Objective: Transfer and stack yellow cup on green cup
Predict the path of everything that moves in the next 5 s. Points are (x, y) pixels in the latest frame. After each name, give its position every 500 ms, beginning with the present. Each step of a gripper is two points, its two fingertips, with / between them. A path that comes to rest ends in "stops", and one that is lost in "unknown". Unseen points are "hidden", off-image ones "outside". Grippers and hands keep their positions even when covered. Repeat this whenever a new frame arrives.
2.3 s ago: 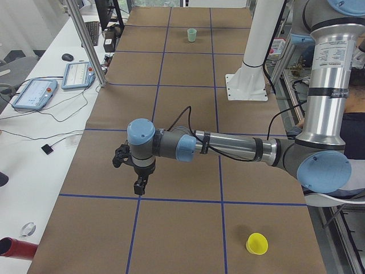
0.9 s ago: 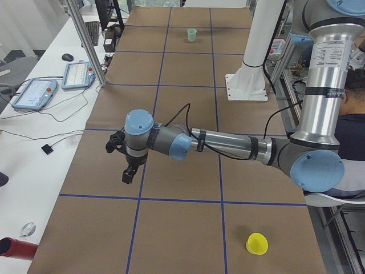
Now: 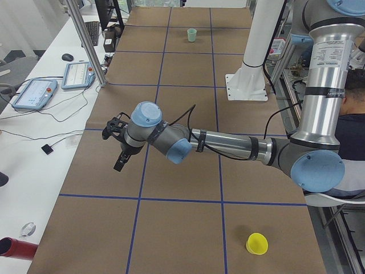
robot's left gripper: (118, 168)/(130, 152) (117, 172)/(121, 154) (132, 190)/(126, 174) (152, 216)/(137, 203) (178, 236)/(156, 228) (205, 242)/(180, 243) (230, 243)/(207, 254) (237, 227)/(219, 242) (237, 216)/(224, 233) (238, 215)/(225, 231) (243, 227)/(231, 244)

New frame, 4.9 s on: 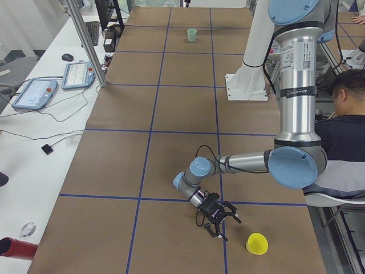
yellow cup: (257, 244) (257, 245) (258, 247) (259, 248) (260, 249) (261, 253) (262, 261) (263, 269) (263, 273) hidden hidden
robot's left gripper: (240, 223)/(228, 240) (250, 232)/(239, 251) (258, 237)/(250, 257) (266, 243)/(258, 264) (266, 243)/(259, 264) (268, 246)/(262, 266) (270, 251)/(264, 266) (281, 268)/outside outside outside outside

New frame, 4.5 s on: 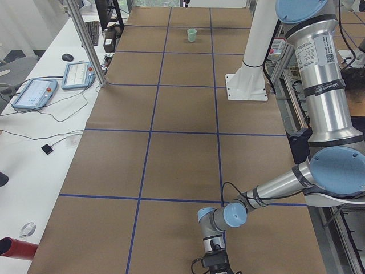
yellow cup: hidden hidden hidden (124, 234) (125, 203) (137, 164) (149, 124) (162, 91) (178, 78) (182, 70) (179, 65)
robot's left gripper: outside outside outside (125, 256)/(119, 239) (121, 214)/(125, 199) (125, 160)/(134, 149) (141, 118)/(153, 112) (154, 100)/(166, 98) (175, 80)/(186, 79) (183, 64)/(193, 63) (176, 59)/(186, 58)
robot's right gripper: (186, 8)/(184, 3) (186, 8)/(184, 3) (185, 8)/(183, 3) (185, 8)/(183, 3) (185, 7)/(183, 3) (185, 8)/(183, 4) (184, 6)/(181, 3) (179, 3)/(177, 1) (174, 7)/(172, 7) (170, 14)/(169, 15) (172, 30)/(171, 30)

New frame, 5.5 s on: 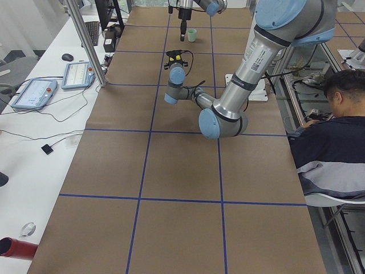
yellow cup: (176, 59) (178, 59) (180, 59) (183, 59) (185, 59) (186, 59) stops
robot's left gripper: (171, 63)/(181, 61) (172, 63)/(182, 62) (175, 62)/(185, 61) (178, 59)/(189, 59) (180, 59)/(190, 59) (182, 60)/(192, 60) (182, 61)/(192, 60) (182, 61)/(192, 61) (182, 61)/(192, 61) (182, 61)/(192, 61) (185, 62)/(197, 61)
robot's right gripper: (183, 42)/(182, 40) (184, 47)/(183, 45) (183, 47)/(182, 45) (182, 49)/(182, 47) (182, 53)/(182, 50) (183, 55)/(183, 52) (184, 55)/(184, 52) (187, 58)/(186, 54) (188, 61)/(188, 57) stops

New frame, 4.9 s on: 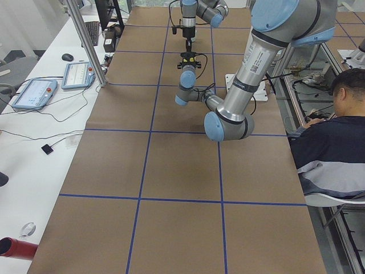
yellow cup: (189, 59) (189, 59) (189, 58) (186, 55) (180, 50) (170, 43) (166, 36) (165, 29) (164, 22) (170, 17) (176, 14)
robot's left gripper: (184, 61)/(195, 61) (186, 62)/(199, 61) (185, 61)/(199, 61) (182, 60)/(195, 60) (177, 61)/(190, 60) (175, 62)/(188, 60) (161, 69)/(174, 65) (139, 85)/(151, 80) (119, 110)/(132, 104) (108, 137)/(122, 128) (107, 170)/(118, 155)
robot's right gripper: (189, 60)/(189, 59) (188, 58)/(188, 58) (188, 56)/(188, 56) (188, 52)/(188, 52) (182, 47)/(182, 47) (171, 39)/(171, 38) (163, 28)/(163, 27) (162, 22)/(162, 21) (164, 17)/(164, 16) (168, 13)/(168, 13) (174, 9)/(174, 8)

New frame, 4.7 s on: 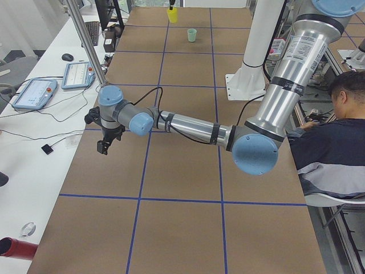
yellow cup: (172, 15) (179, 14) (186, 13) (188, 18) (190, 22) (191, 24) (191, 25) (192, 26) (192, 30) (192, 33) (192, 33)
robot's left gripper: (106, 151)/(119, 139) (113, 184)/(124, 168) (132, 198)/(140, 180) (139, 196)/(147, 178) stops
robot's right gripper: (171, 11)/(170, 11) (178, 8)/(178, 8) (185, 9)/(185, 9) (187, 14)/(187, 14) (189, 18)/(189, 18) (190, 20)/(189, 20) (190, 21)/(190, 21) (190, 21)/(190, 21) (190, 22)/(190, 21) (189, 22)/(188, 18) (183, 15)/(181, 10)

